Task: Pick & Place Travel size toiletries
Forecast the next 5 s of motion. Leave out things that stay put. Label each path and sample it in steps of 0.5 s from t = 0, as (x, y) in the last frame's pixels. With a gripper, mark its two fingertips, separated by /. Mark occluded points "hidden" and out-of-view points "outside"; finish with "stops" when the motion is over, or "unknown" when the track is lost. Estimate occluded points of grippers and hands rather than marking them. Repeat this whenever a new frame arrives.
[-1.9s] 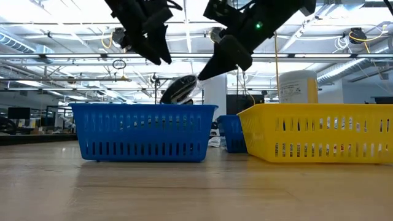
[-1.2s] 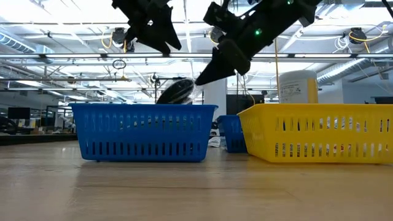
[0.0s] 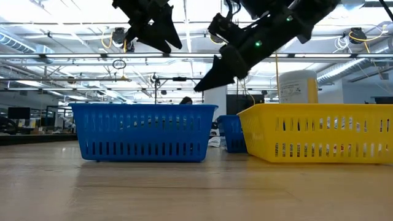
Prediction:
white tube with red end: (221, 142) (221, 142) (221, 142) (221, 142) (221, 142) (222, 142) (224, 142) (227, 142) hidden hidden (234, 94)
robot's right gripper: (201, 94)/(202, 91) (213, 99)/(217, 101) (217, 108)/(224, 111) (220, 124)/(229, 126) (216, 130)/(227, 133) (214, 138)/(226, 141) (217, 142)/(228, 144) (221, 147)/(231, 147) (225, 146)/(229, 146) (221, 136)/(224, 136) (214, 104)/(216, 105)

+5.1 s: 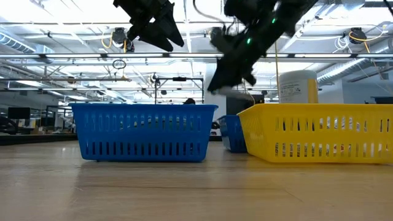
white tube with red end: (234, 94) (270, 55) (309, 41) (319, 72) (321, 81) hidden hidden hidden hidden hidden hidden
robot's left gripper: (174, 51)/(183, 45) (175, 50)/(184, 44) (179, 53)/(189, 46) (191, 41)/(199, 31) (192, 38)/(200, 28) (191, 39)/(199, 30) (181, 41)/(185, 34) (136, 60)/(134, 50) (113, 89)/(115, 81) (120, 86)/(122, 78) (121, 85)/(120, 78)
robot's right gripper: (213, 94)/(215, 95) (236, 57)/(237, 59) (270, 41)/(269, 43) (275, 68)/(275, 70) (279, 76)/(278, 78) (277, 69)/(273, 72) (297, 37)/(293, 42) (318, 23)/(312, 31) (324, 48)/(319, 51) (312, 48)/(311, 48) (304, 68)/(304, 68)

